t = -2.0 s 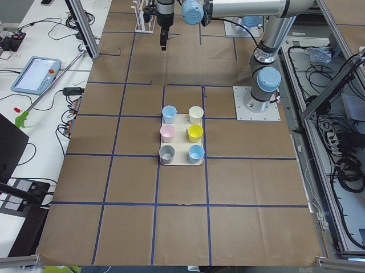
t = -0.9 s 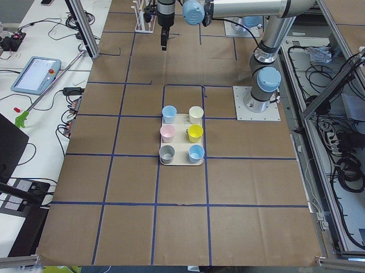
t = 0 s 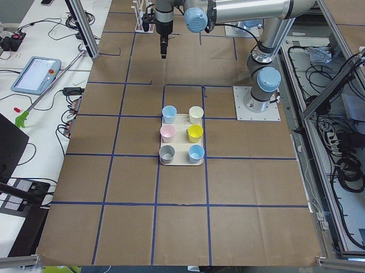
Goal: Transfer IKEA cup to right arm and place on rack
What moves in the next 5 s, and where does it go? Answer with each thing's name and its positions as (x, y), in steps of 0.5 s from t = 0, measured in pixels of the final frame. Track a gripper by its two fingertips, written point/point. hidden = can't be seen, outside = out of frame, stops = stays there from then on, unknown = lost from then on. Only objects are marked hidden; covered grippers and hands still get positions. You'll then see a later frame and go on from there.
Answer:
light blue cup: (169, 114) (169, 114) (169, 114) (169, 114) (169, 114) (169, 115) (168, 115) (168, 111) (167, 106) (166, 101) (159, 86)
robot's left gripper: (164, 57)/(165, 46) (163, 78)/(162, 65) (169, 89)/(169, 75) (168, 99)/(170, 86) (168, 108)/(170, 96) (168, 115)/(171, 102) (168, 118)/(170, 105) (169, 117)/(169, 105) (169, 113)/(169, 110) (168, 103)/(168, 103) (164, 78)/(164, 78)
robot's right gripper: outside outside outside outside outside outside outside outside outside outside (150, 6)/(157, 8)

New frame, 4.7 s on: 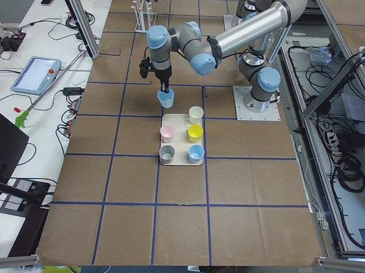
light blue cup: (166, 98) (154, 78) (144, 60) (139, 45) (134, 29) (142, 24) (151, 19) (154, 17) stops
robot's left gripper: (167, 95)/(167, 94) (160, 69)/(160, 68) (143, 53)/(143, 53) (133, 38)/(133, 38) (139, 25)/(140, 24) (151, 19)/(152, 19) (158, 16)/(159, 16) (162, 15)/(163, 15) stops
robot's right gripper: (148, 1)/(156, 1) (149, 3)/(156, 8) (156, 4)/(161, 12) (163, 6)/(166, 15) (161, 2)/(166, 15) (160, 0)/(165, 15) (161, 2)/(166, 17) (161, 5)/(167, 20) (158, 6)/(164, 21) (154, 7)/(160, 22) (152, 10)/(158, 24)

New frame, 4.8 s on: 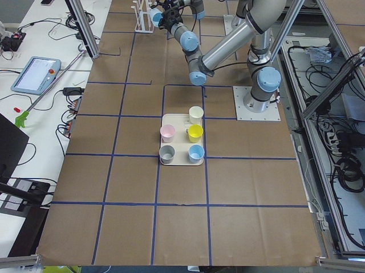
robot's left gripper: (163, 15)/(163, 15) (163, 15)/(163, 15) (163, 15)/(163, 15) (163, 15)/(163, 15) (162, 15)/(163, 14) (159, 16)/(164, 13) (152, 23)/(165, 15) (146, 31)/(159, 21) (134, 38)/(145, 26) (131, 46)/(137, 33) (152, 54)/(155, 42)
robot's right gripper: (152, 9)/(158, 24) (151, 10)/(158, 25) (151, 10)/(158, 24) (151, 10)/(157, 24) (151, 12)/(156, 23) (151, 12)/(156, 23) (151, 12)/(155, 23) (143, 2)/(148, 13) outside/(143, 7) outside/(140, 3) outside

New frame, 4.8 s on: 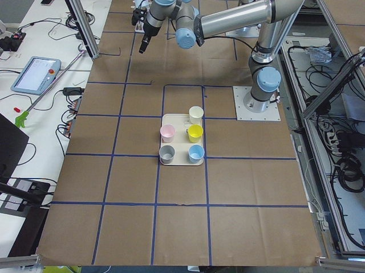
light blue cup: hidden hidden hidden (132, 0) (132, 1) (133, 3) (134, 6) (134, 9) (134, 11) stops
robot's left gripper: (143, 53)/(147, 42) (167, 49)/(169, 38) (170, 53)/(171, 41) (173, 72)/(174, 59) (191, 89)/(192, 76) (200, 98)/(200, 85) (199, 106)/(198, 93) (199, 110)/(198, 97) (198, 112)/(198, 100) (197, 114)/(198, 102) (198, 111)/(198, 108)
robot's right gripper: outside outside outside outside outside (129, 3)/outside (130, 4)/outside (130, 3)/outside outside outside outside

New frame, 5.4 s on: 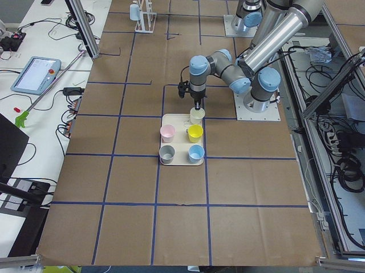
cream cup: (197, 115) (179, 102) (162, 89) (145, 76) (127, 44) (129, 29) (139, 21) (145, 19) (149, 18) (153, 17) (155, 17)
robot's left gripper: (196, 109)/(196, 109) (187, 100)/(187, 100) (165, 82)/(165, 81) (142, 63)/(142, 62) (129, 37)/(129, 37) (133, 20)/(133, 20) (152, 20)/(152, 20) (159, 19)/(159, 19) (162, 18)/(162, 18) stops
robot's right gripper: outside outside outside outside outside outside outside outside/(155, 3) outside/(158, 8) outside/(163, 11) outside/(167, 12)

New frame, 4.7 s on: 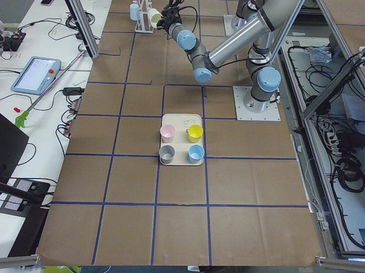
cream cup: (155, 17) (155, 17) (155, 17) (155, 17) (155, 17) (155, 17) (155, 17) (155, 17) (155, 16) (154, 14) (150, 9)
robot's left gripper: (163, 18)/(163, 18) (163, 18)/(163, 18) (163, 18)/(163, 18) (163, 18)/(163, 18) (163, 18)/(163, 18) (163, 18)/(163, 18) (163, 17)/(163, 17) (162, 17)/(163, 17) (157, 19)/(168, 15) (152, 26)/(166, 19) (145, 35)/(160, 27)
robot's right gripper: outside/(165, 10) (157, 0)/(167, 13) (155, 6)/(165, 18) (150, 9)/(160, 21) (148, 11)/(158, 23) (148, 12)/(158, 23) (148, 14)/(157, 23) (148, 14)/(156, 23) (149, 14)/(156, 22) (147, 13)/(155, 21) (141, 4)/(148, 12)

